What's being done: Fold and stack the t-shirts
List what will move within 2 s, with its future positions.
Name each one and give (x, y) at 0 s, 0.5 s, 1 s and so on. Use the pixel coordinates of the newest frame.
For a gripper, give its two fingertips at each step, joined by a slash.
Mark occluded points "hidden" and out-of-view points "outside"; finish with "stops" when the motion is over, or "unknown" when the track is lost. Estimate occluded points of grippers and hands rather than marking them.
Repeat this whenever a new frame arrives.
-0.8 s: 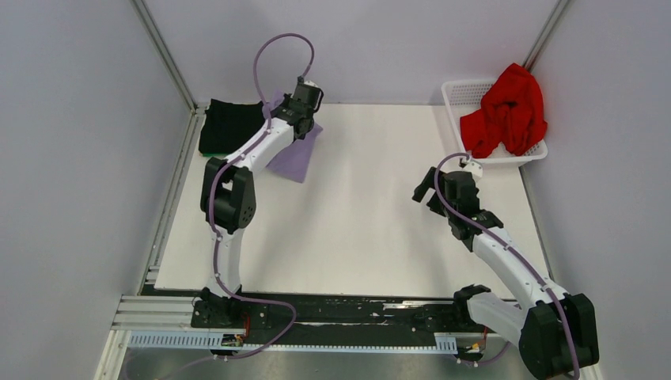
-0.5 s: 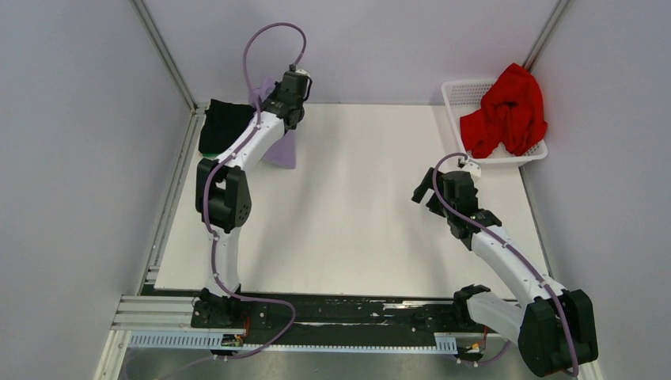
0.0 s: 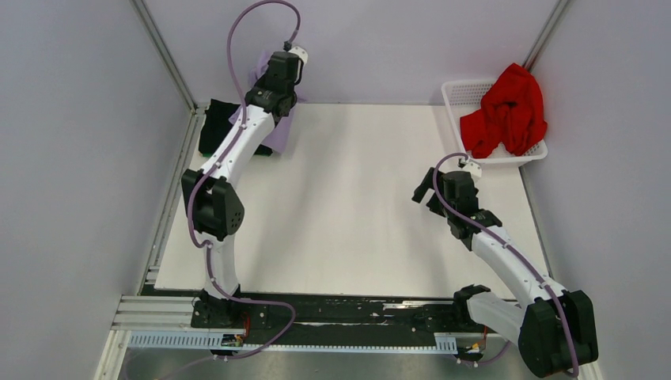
folded purple t-shirt: (265, 109) (255, 116) (244, 123) stops
robot's left gripper: (263, 87)/(263, 87) (246, 89)/(246, 89) (218, 105)/(231, 109) (197, 101)/(223, 102) (244, 153)/(272, 148)

